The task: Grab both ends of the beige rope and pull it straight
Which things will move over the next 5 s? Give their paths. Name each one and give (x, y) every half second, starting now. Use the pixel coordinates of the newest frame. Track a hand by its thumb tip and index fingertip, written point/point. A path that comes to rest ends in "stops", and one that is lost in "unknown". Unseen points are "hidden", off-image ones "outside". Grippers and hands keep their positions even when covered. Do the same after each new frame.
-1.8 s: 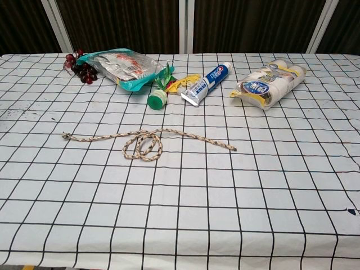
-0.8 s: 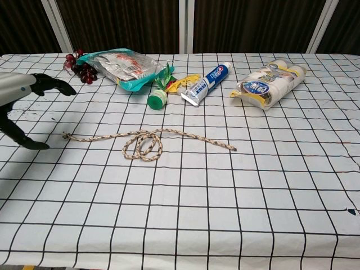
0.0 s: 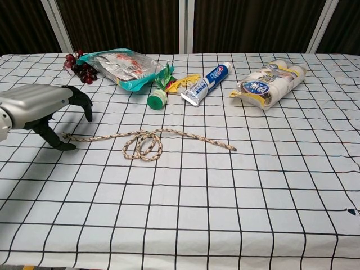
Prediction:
left robot hand: (76, 147)/(90, 120) (80, 146)/(90, 127) (81, 144)/(88, 132) (81, 142)/(83, 136) (81, 139)/(80, 136) (80, 136)/(79, 132) (79, 133)/(78, 130) (77, 132)/(76, 129) (73, 131)/(72, 128) (69, 129)/(69, 126) (68, 128)/(67, 124)
right robot hand: outside outside outside outside outside outside outside (289, 134)/(272, 92) (256, 138)/(244, 108) (236, 141)/(226, 104) (220, 145)/(214, 102)

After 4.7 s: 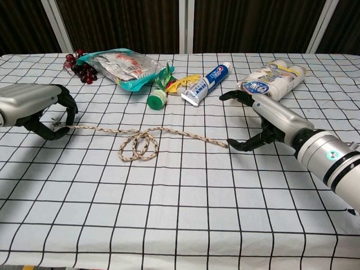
left robot hand: (69, 128)/(69, 125) (66, 127)/(65, 124) (64, 128)/(63, 124) (63, 128)/(62, 124) (62, 127)/(61, 124) (62, 127)/(61, 123) (62, 126)/(61, 123) (61, 126)/(60, 123) (57, 123)/(56, 119) (49, 119)/(48, 116) (37, 116)/(36, 113)
right robot hand: (227, 141)/(220, 98) (216, 147)/(210, 105) (213, 145)/(206, 111) (211, 142)/(204, 123) (212, 140)/(207, 128) (211, 138)/(209, 133) (210, 138)/(211, 134) (213, 138)/(215, 134) (218, 137)/(221, 133) (230, 136)/(233, 132) (253, 135)/(257, 131)

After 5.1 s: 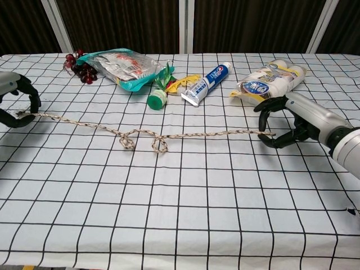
beige braided rope: (144, 133) (150, 129) (163, 129) (174, 126) (178, 135) (179, 136) (179, 138) (175, 138) (173, 138) stops
left robot hand: (35, 116)/(34, 113) (22, 111)/(21, 109) (11, 115)/(9, 111) (1, 115)/(0, 113) (6, 123)/(4, 119) (7, 126)/(6, 123) (10, 127)/(9, 124) (11, 128)/(11, 124) (11, 128)/(11, 124) (11, 128)/(9, 123) (4, 128)/(6, 102)
right robot hand: (259, 135)/(262, 131) (287, 130)/(291, 127) (316, 127)/(319, 123) (337, 129)/(341, 125) (346, 141)/(350, 137) (351, 145)/(354, 141) (351, 145)/(349, 133) (355, 144)/(346, 109) (359, 142)/(354, 94) outside outside

